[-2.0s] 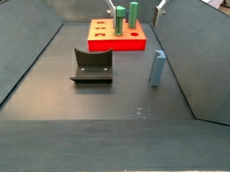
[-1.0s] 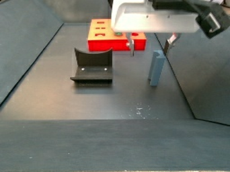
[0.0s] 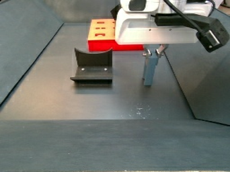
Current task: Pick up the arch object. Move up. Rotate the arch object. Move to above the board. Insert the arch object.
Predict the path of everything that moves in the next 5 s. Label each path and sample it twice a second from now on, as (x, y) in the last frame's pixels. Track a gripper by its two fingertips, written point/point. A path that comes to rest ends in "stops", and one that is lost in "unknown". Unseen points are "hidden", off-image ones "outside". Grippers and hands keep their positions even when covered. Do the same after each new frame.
blue arch peg: (150, 68) (150, 69) (151, 69) (153, 52) (148, 25) (149, 7) (148, 25) (145, 42) (142, 56) (141, 58) (141, 58)
gripper: (145, 64)/(157, 64) (145, 66)/(157, 66) (145, 65)/(158, 64) (146, 46)/(160, 46) (142, 20)/(156, 21) outside (141, 20)/(155, 20) (139, 39)/(151, 39) (137, 52)/(149, 52) (132, 54)/(153, 54) (130, 43)/(157, 43)

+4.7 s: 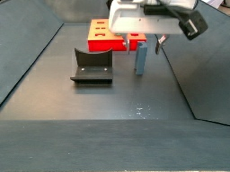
blue arch peg: (141, 58) (141, 58) (141, 58) (141, 58) (141, 58) (141, 58) (141, 58) (141, 58) (142, 56) (144, 47) (146, 32)
gripper: (129, 52)/(155, 52) (131, 36)/(159, 36) (132, 34)/(160, 38) (134, 32)/(159, 40) (137, 31)/(156, 42) (141, 31)/(152, 43) (143, 32)/(149, 45) (142, 44)/(146, 58) (142, 55)/(144, 61) (144, 45)/(147, 51) (147, 29)/(150, 35)

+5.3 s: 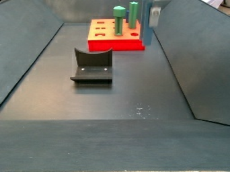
blue arch peg: (147, 22) (148, 5) hidden hidden hidden hidden hidden hidden (108, 0) (106, 1) (104, 5)
gripper: (149, 18)/(152, 23) outside/(153, 3) outside outside outside outside outside outside outside outside (99, 2)/(109, 1)

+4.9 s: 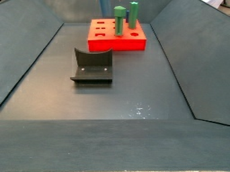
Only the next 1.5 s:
blue arch peg: (105, 4) (102, 9) (99, 15) (96, 21)
gripper: outside (97, 14)/(106, 12) (92, 18)/(101, 17) (92, 21)/(101, 20)

